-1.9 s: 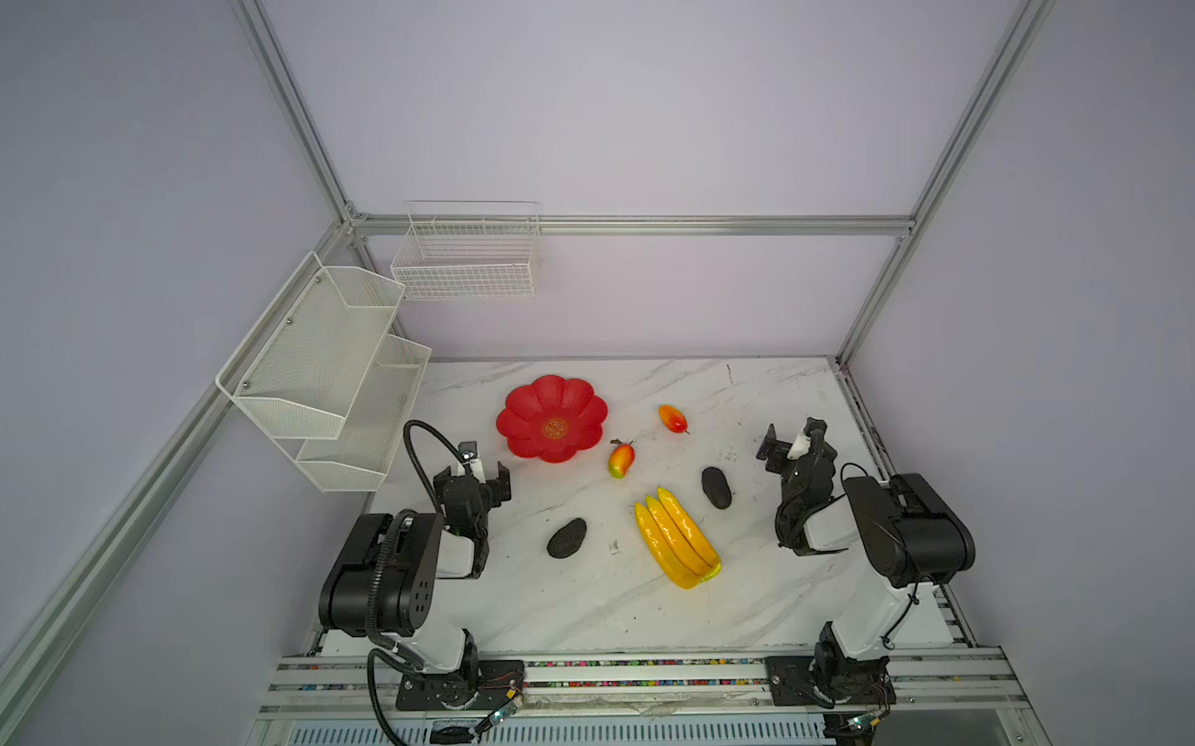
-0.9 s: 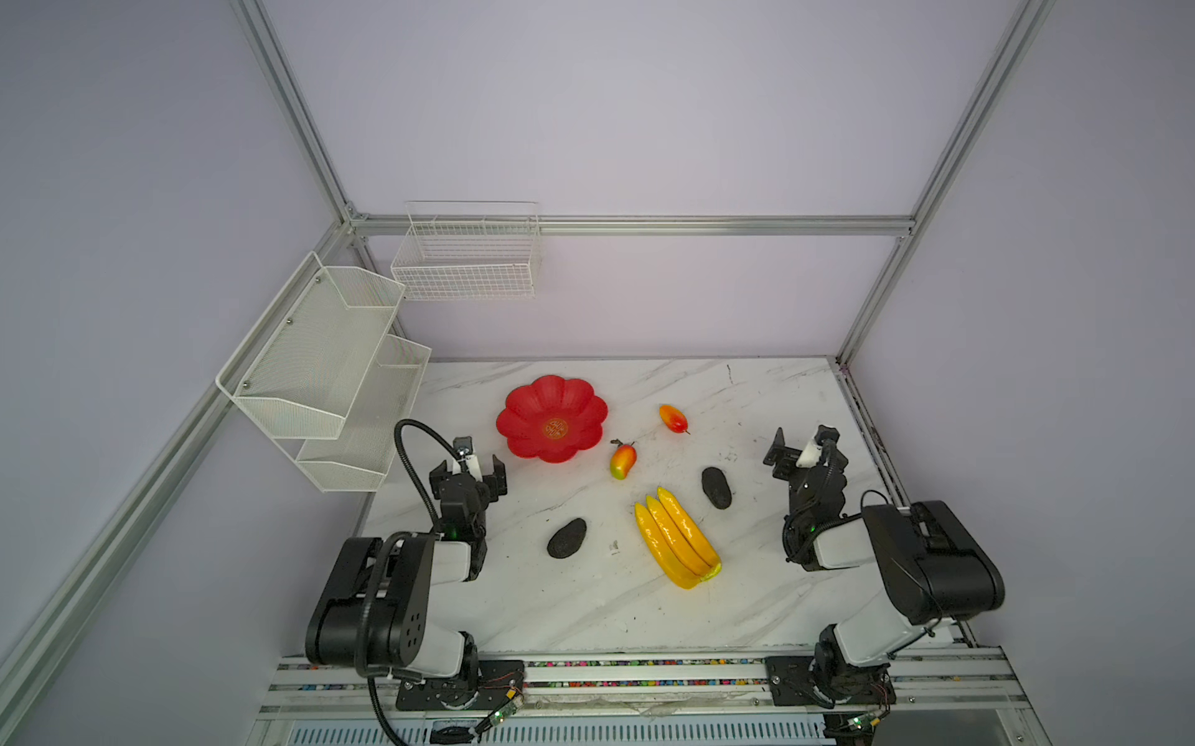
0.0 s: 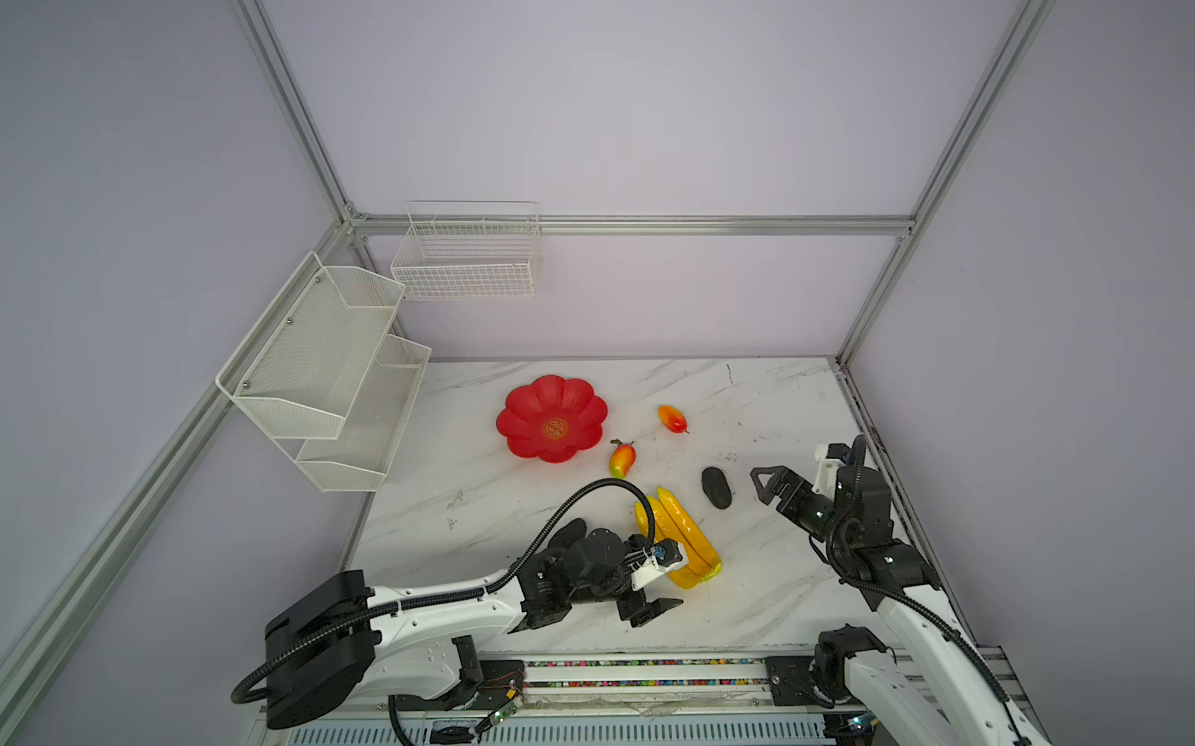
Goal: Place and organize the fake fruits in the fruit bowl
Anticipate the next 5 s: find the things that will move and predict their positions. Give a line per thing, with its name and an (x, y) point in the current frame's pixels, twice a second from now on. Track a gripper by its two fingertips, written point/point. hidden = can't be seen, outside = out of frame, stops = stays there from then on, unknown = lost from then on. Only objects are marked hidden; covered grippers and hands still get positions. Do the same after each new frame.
yellow banana bunch: (678, 537) (678, 537) (679, 537) (686, 539) (638, 469) (573, 419) (550, 410) (554, 418) stops
robot's left gripper: (665, 555)/(679, 600) (699, 559)/(710, 594) (706, 555)/(718, 585) (711, 567)/(713, 572) (676, 505)/(677, 509) (591, 403)/(593, 405) (585, 402)/(587, 403) (583, 406)/(585, 408) (579, 408)/(589, 412) (571, 393)/(593, 403) (560, 476)/(584, 483)
robot's right gripper: (753, 471)/(784, 493) (751, 515)/(778, 538) (748, 527)/(775, 551) (743, 509)/(766, 532) (731, 456)/(750, 475) (644, 405)/(669, 408) (629, 452)/(652, 442) (628, 449)/(652, 437) (628, 450)/(652, 438) (627, 453)/(650, 439) (610, 490)/(625, 463)

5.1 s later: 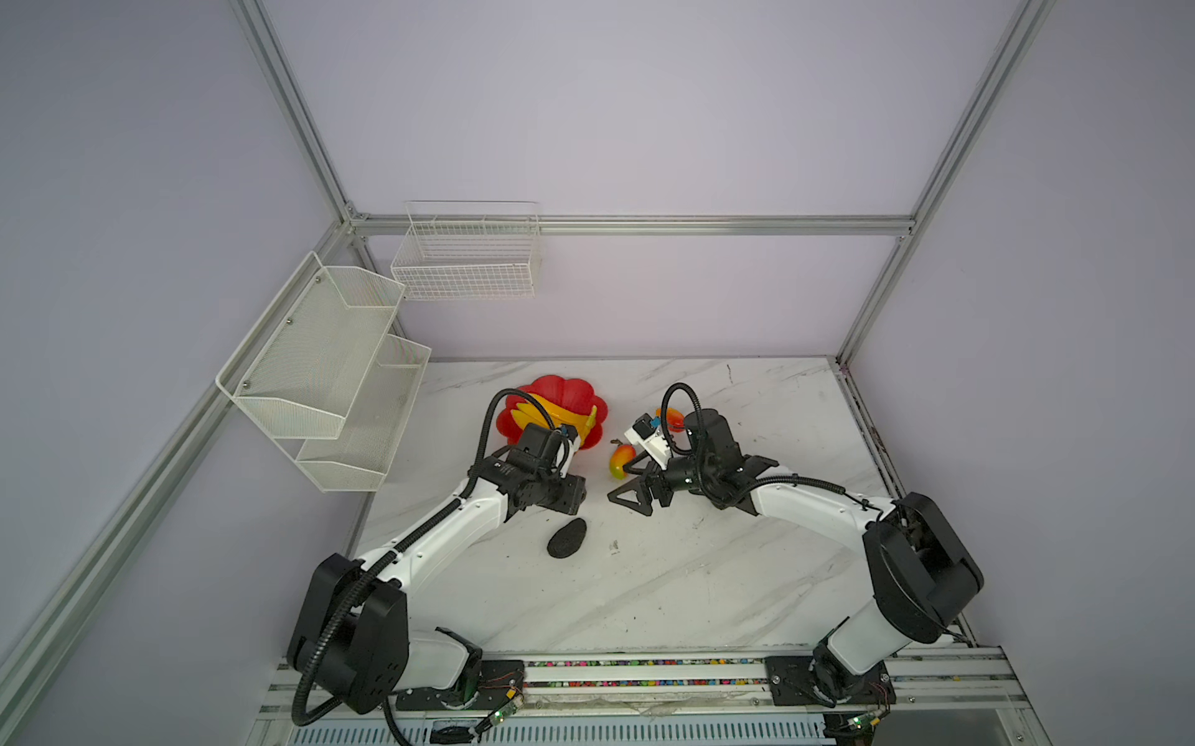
dark avocado: (566, 537) (566, 539) (558, 515) (528, 433) stops
robot's left gripper: (560, 490)/(584, 496) (559, 534)/(584, 542) (552, 507)/(571, 510) (523, 430)/(541, 425) (517, 425)/(534, 416) (517, 435)/(535, 424) (512, 435)/(541, 417) (512, 412)/(543, 396) (621, 435)/(653, 445) (681, 473)/(715, 481) (701, 476)/(732, 481)
robot's right gripper: (610, 496)/(624, 468) (612, 505)/(627, 478) (613, 498)/(631, 470) (619, 476)/(645, 450) (621, 469)/(648, 443) (621, 468)/(648, 442) (623, 465)/(651, 440) (677, 423)/(712, 420) (707, 430)/(740, 438) (740, 466)/(774, 478) (744, 475)/(778, 485)

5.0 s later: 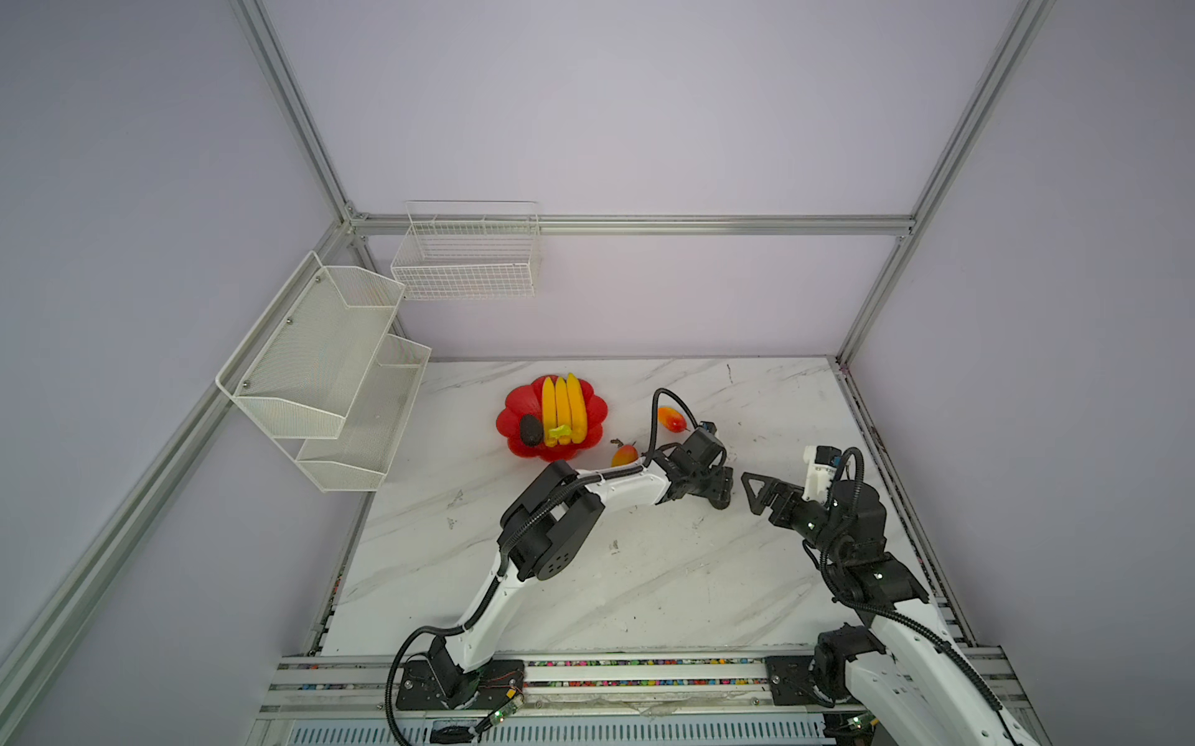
dark avocado: (715, 487) (684, 462) (586, 369) (553, 395) (536, 407) stops
robot's left gripper: (701, 479)/(732, 485) (701, 478)/(720, 484) (577, 367)/(595, 365) (544, 402)/(562, 404) (523, 395)/(542, 396) (523, 396)/(542, 397) (520, 391)/(547, 393) (568, 380)/(597, 387) (616, 444)/(640, 457) (615, 458)/(637, 470) (619, 449)/(636, 457)
robot's right gripper: (744, 475)/(778, 485) (737, 476)/(769, 488) (674, 414)/(703, 423) (625, 450)/(649, 446) (624, 445)/(648, 439) (621, 446)/(644, 439) (620, 446)/(644, 439) (635, 453)/(660, 448) (679, 447)/(706, 447) stops

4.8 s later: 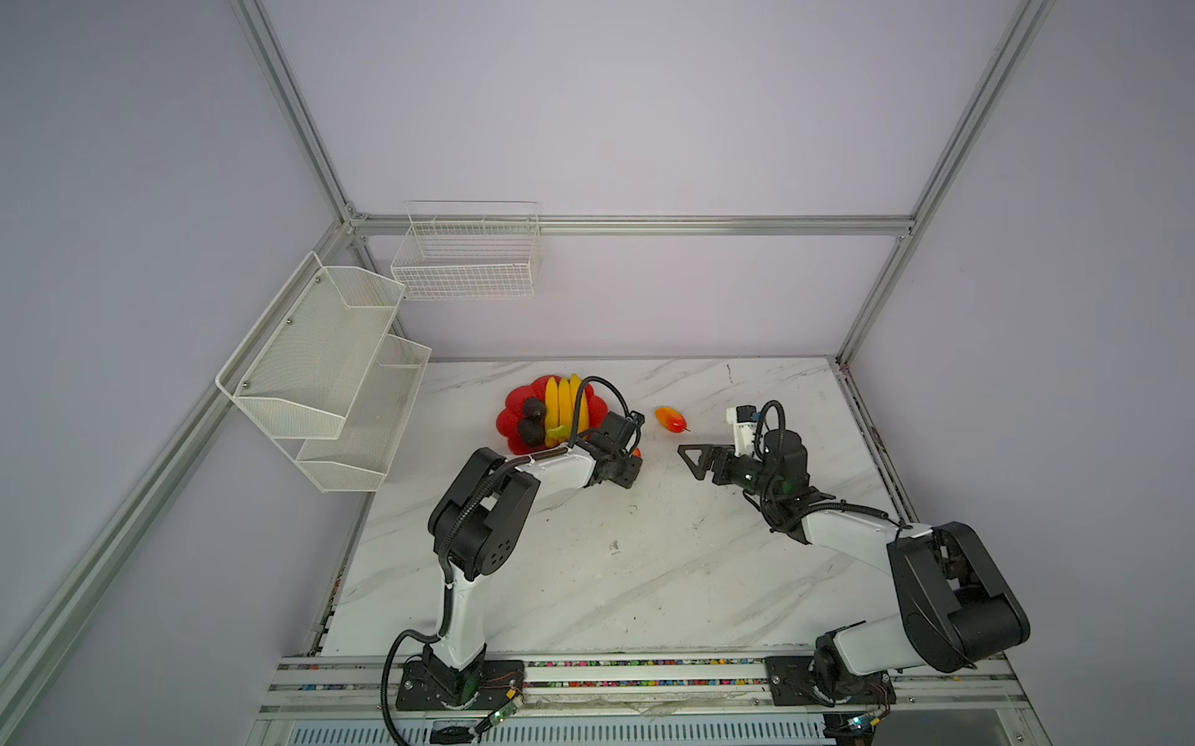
robot's left gripper: (618, 462)/(635, 470) (609, 413)/(627, 419) (579, 410)/(597, 413) (578, 417)/(601, 421) (577, 416)/(603, 421) (620, 401)/(648, 408) (658, 400)/(683, 420) (674, 394)/(676, 430) (683, 412)/(680, 446) (681, 412)/(681, 441) (675, 417)/(678, 434)
robot's right gripper: (680, 448)/(706, 448) (673, 451)/(698, 447) (649, 469)/(671, 457) (648, 467)/(671, 455) (650, 465)/(673, 454) (704, 440)/(730, 447) stops

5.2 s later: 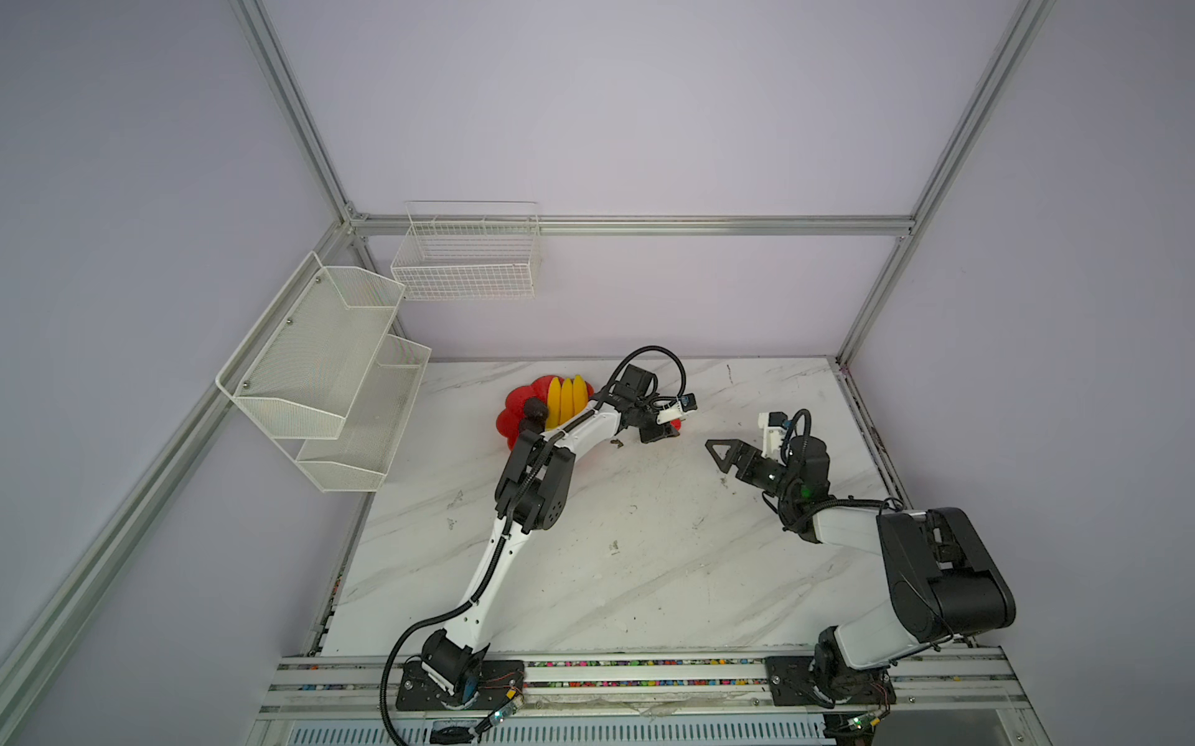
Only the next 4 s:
orange-red mango: (668, 421) (628, 360) (573, 389) (563, 414) stops
robot's left gripper: (675, 417)/(678, 432) (635, 355)/(647, 367) (573, 379)/(589, 385) (564, 415)/(579, 420) (562, 404)/(582, 413) (547, 392)/(584, 406) (455, 474)/(503, 472) (461, 465)/(508, 463) (466, 455)/(513, 455)
robot's right gripper: (708, 443)/(730, 453) (687, 448)/(707, 449) (681, 451)/(701, 449) (678, 453)/(698, 450) (678, 453)/(698, 451) (699, 441)/(721, 441) (798, 432)/(836, 452) (777, 437)/(822, 448) (761, 425)/(805, 429)

